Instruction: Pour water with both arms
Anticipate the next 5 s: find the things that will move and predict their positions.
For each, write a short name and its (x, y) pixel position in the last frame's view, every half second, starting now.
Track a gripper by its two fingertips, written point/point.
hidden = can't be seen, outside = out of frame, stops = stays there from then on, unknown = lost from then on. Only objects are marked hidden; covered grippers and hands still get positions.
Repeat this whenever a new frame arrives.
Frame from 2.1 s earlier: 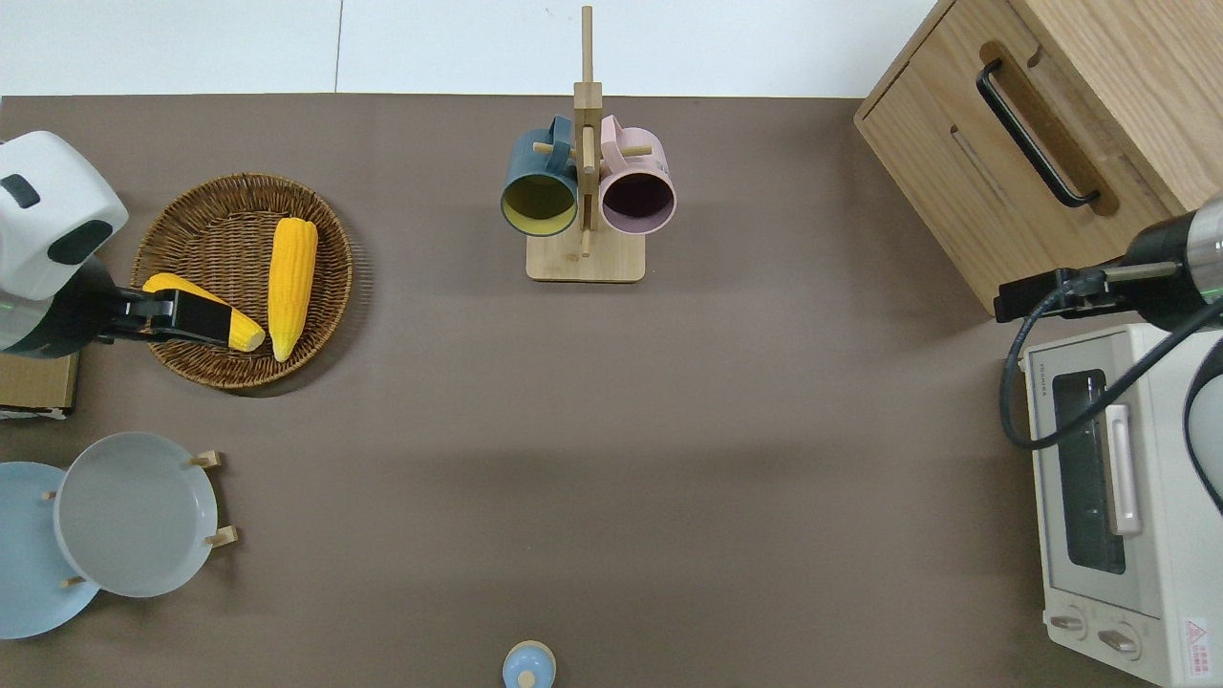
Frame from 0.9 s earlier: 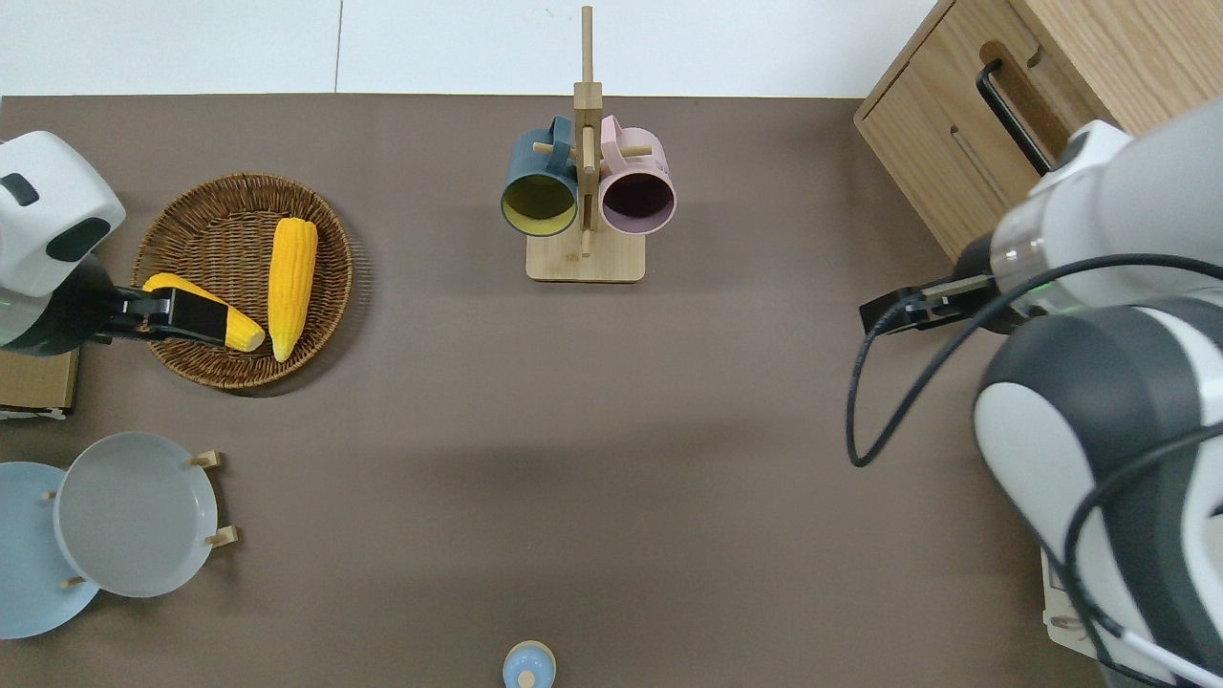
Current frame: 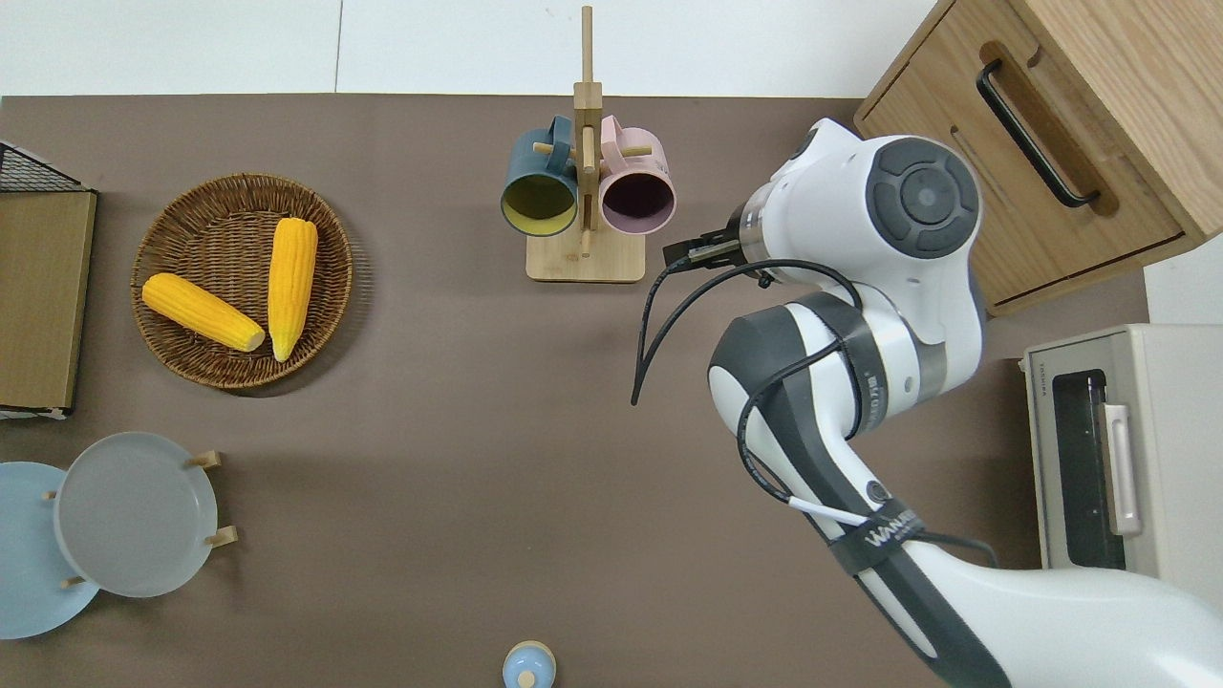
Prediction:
pink mug: (636, 182) (636, 182) (636, 182) (638, 175) (641, 169) (647, 163) (684, 140) (745, 146) (766, 247) (662, 356) (504, 395)
right gripper: (663, 250)/(669, 264) (651, 226)/(658, 243) (638, 202)/(647, 223) (642, 193)/(648, 208) (646, 190)/(652, 202) (652, 184)/(658, 195) (694, 164)/(699, 174) (758, 165)/(764, 176) (770, 257)/(776, 270) (656, 351)/(664, 351) (495, 386)/(506, 378)

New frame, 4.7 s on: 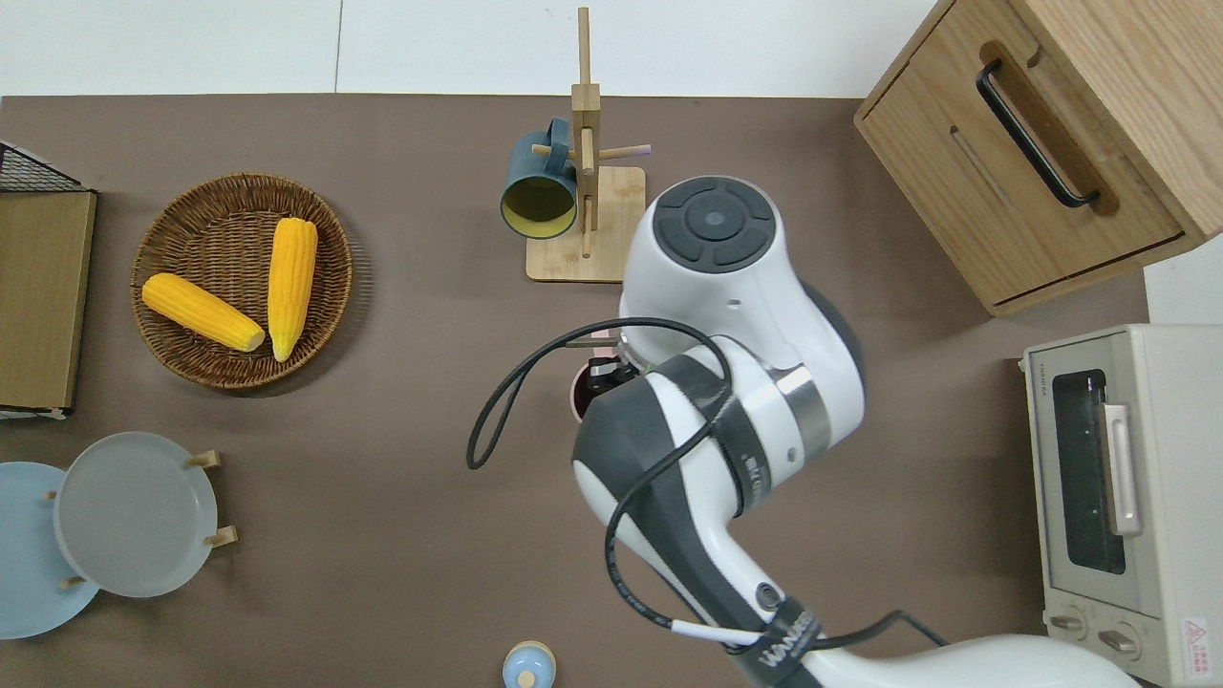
pink mug: (606, 388) (460, 398) (426, 405) (429, 397) stops
white bottle with steel base: hidden (7, 343) (57, 365) (155, 384) (215, 397) (224, 403) (264, 422) (303, 440) (357, 462) (375, 472) (385, 472)
left gripper: outside outside (97, 363)/(103, 388) (199, 392)/(198, 398) (261, 411)/(255, 405) (269, 419)/(263, 410) (307, 441)/(297, 427) (345, 463)/(330, 444) (399, 487)/(384, 470) (417, 498)/(402, 478) (424, 494)/(410, 478)
right gripper: (596, 376)/(606, 369) (453, 390)/(464, 383) (419, 398)/(430, 388) (421, 394)/(435, 386) (417, 385)/(434, 376) (442, 364)/(463, 355) (625, 318)/(639, 323) (808, 272)/(814, 291) (963, 269)/(969, 289) stops

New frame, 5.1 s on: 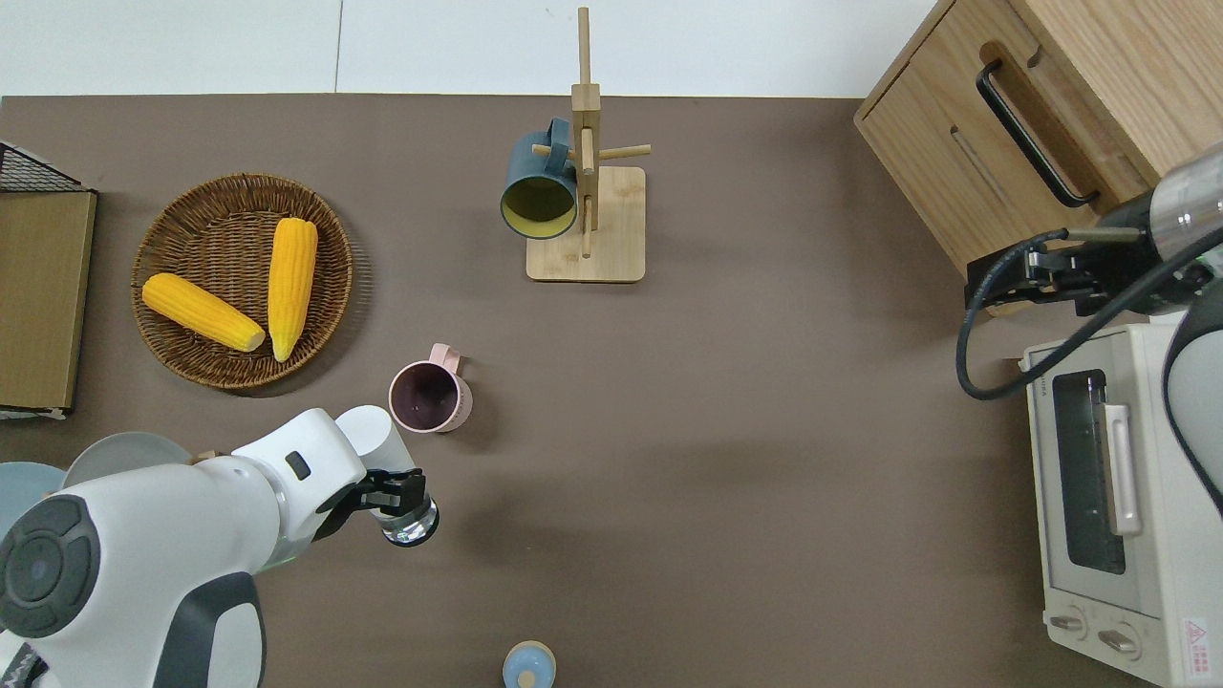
left gripper: (424, 493)/(411, 478) (426, 468)/(414, 460) (433, 475)/(419, 468) stops

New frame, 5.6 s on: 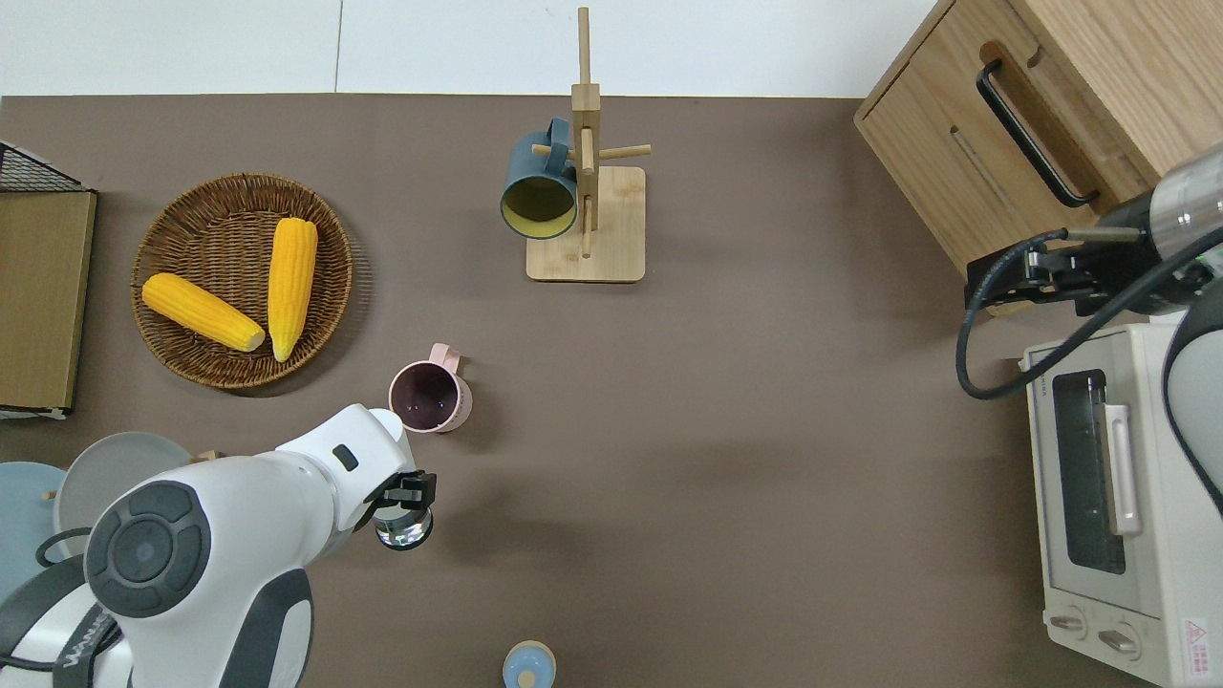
white bottle with steel base: (390, 476) (323, 439) (149, 346) (43, 278) hidden hidden hidden hidden hidden hidden hidden
left gripper: (436, 489)/(415, 478) (371, 458)/(354, 441) (210, 371)/(199, 344) outside outside outside outside outside outside outside outside

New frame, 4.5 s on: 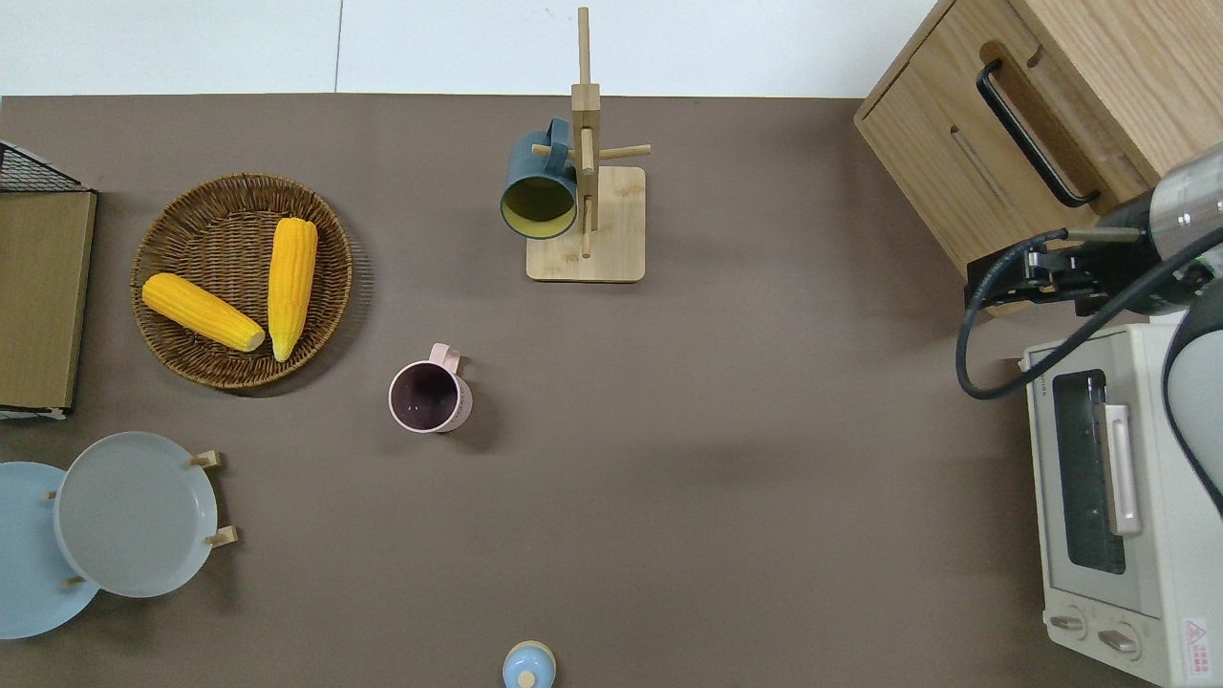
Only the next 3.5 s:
left gripper: outside outside outside outside outside outside (151, 307)/(145, 288) (203, 309)/(203, 292)

